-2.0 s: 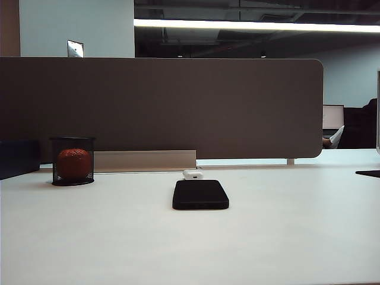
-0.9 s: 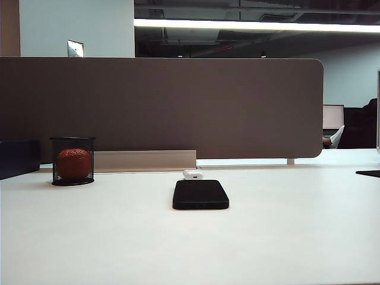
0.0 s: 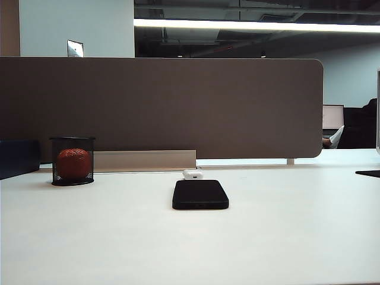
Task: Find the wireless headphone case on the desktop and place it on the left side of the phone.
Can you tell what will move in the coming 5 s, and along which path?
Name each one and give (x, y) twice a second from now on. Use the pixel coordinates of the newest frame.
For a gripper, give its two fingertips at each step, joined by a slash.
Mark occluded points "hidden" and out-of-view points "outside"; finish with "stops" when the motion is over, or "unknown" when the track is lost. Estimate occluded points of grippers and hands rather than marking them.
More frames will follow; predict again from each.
robot's right gripper: outside outside outside (234, 9)/(239, 13) (218, 59)/(226, 64) (189, 91)/(206, 98) (175, 116)/(210, 128) (175, 139)/(210, 147) (173, 143)/(206, 148) (171, 162)/(206, 167) (175, 167)/(209, 171)

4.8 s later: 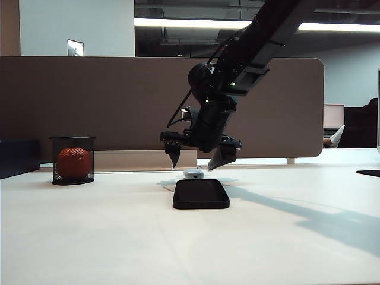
white wireless headphone case: (194, 175) (194, 175) (194, 175) (194, 175) (193, 175) (193, 174) (192, 170) (191, 166) (175, 161) (157, 156) (140, 158)
robot's right gripper: (174, 165)/(208, 169) (173, 174)/(208, 177) (174, 174)/(208, 176) (175, 175)/(207, 177) (183, 176)/(201, 178) (183, 176)/(201, 178) (183, 176)/(200, 177) (181, 167)/(198, 168) (177, 155)/(194, 156) (146, 157)/(165, 158) (128, 157)/(150, 159)

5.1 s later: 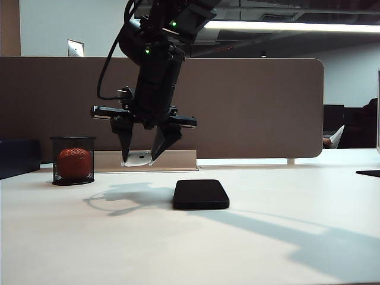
white wireless headphone case: (138, 159) (142, 164) (143, 187) (142, 190) stops
robot's right gripper: (127, 159)/(149, 161) (130, 165)/(153, 166) (130, 188)/(154, 188) (125, 192)/(151, 193) (122, 191)/(157, 191) (143, 124)/(175, 127) (199, 58)/(228, 62) outside outside outside outside

